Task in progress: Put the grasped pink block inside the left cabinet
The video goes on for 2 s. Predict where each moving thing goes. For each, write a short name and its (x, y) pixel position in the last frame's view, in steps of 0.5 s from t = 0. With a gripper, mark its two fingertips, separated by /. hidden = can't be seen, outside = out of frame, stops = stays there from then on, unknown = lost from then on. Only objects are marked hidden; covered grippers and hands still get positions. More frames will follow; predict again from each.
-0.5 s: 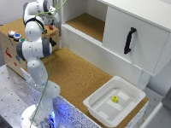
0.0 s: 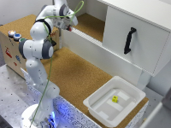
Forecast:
pink block: (70, 28) (76, 27) (78, 27) (79, 27) (80, 27)
gripper: (71, 26)/(68, 25) (79, 26)/(76, 24) (81, 24)/(78, 22) (81, 23)/(78, 22) (81, 24)/(75, 21)

